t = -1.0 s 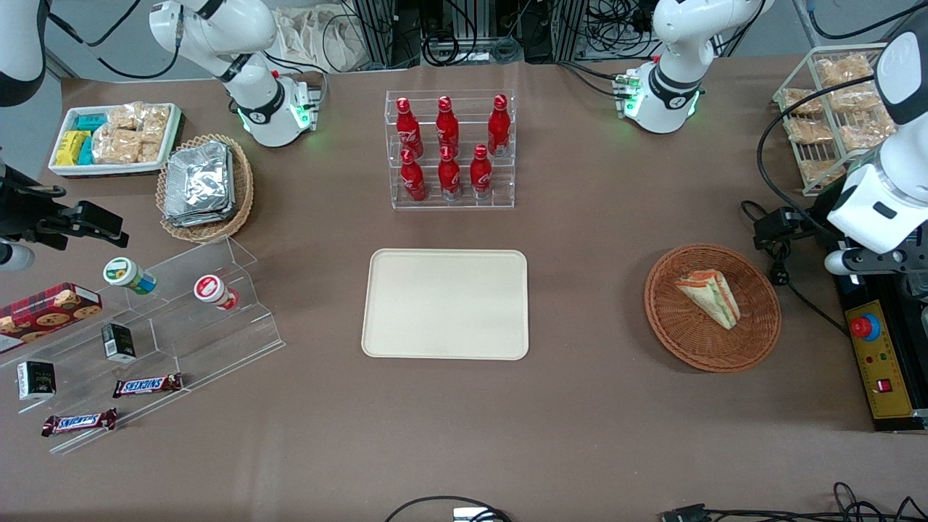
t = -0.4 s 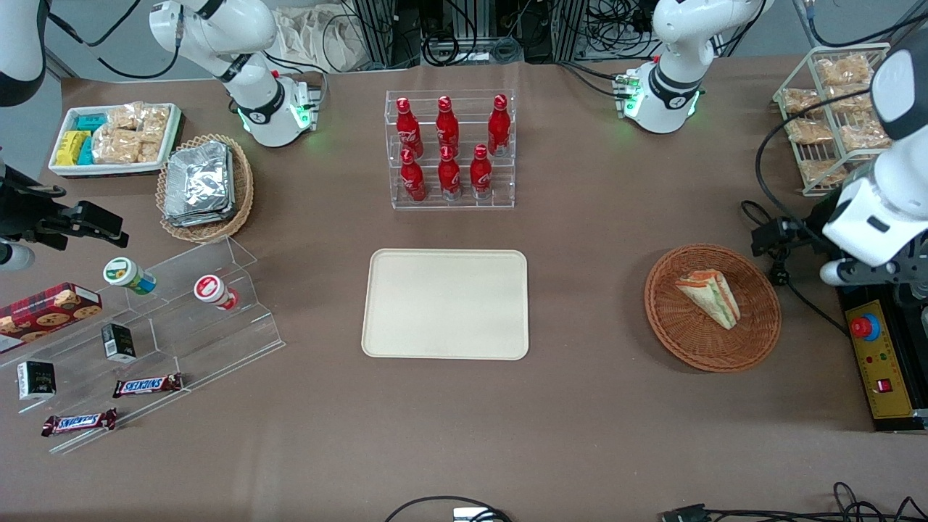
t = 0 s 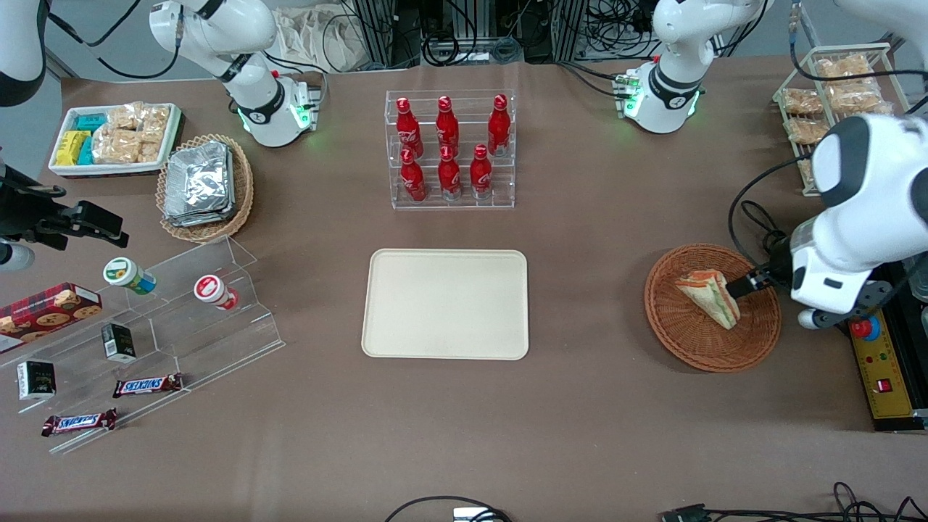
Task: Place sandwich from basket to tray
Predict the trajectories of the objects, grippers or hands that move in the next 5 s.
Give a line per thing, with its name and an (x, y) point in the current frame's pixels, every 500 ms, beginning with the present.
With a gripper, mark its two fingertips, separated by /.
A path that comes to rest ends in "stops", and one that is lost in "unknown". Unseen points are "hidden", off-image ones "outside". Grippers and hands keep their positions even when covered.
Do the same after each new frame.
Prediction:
wrapped triangular sandwich: (710, 297) (710, 297) (710, 297) (710, 297) (710, 297) (710, 297) (710, 299) (710, 301) (697, 300) (671, 292) (593, 304)
gripper: (732, 290)/(775, 271) (723, 292)/(757, 266) (720, 297)/(750, 270) (718, 305)/(744, 275) (712, 308)/(738, 278) (700, 305)/(726, 277) (694, 300)/(715, 277) (703, 298)/(712, 288) (691, 291)/(699, 285) (685, 285)/(694, 281) (590, 282)/(599, 281)

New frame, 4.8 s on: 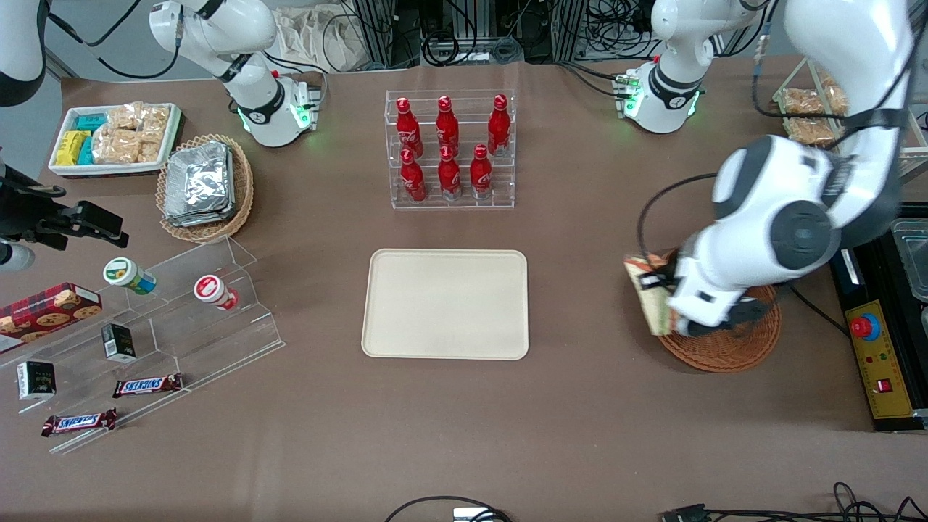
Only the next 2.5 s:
wrapped triangular sandwich: (654, 294) (530, 313) (504, 304) (496, 302) stops
gripper: (649, 281)/(658, 278) (524, 292)/(532, 293) (496, 291)/(503, 292) (482, 290)/(514, 289) (518, 257)/(562, 254) (603, 235)/(651, 234)

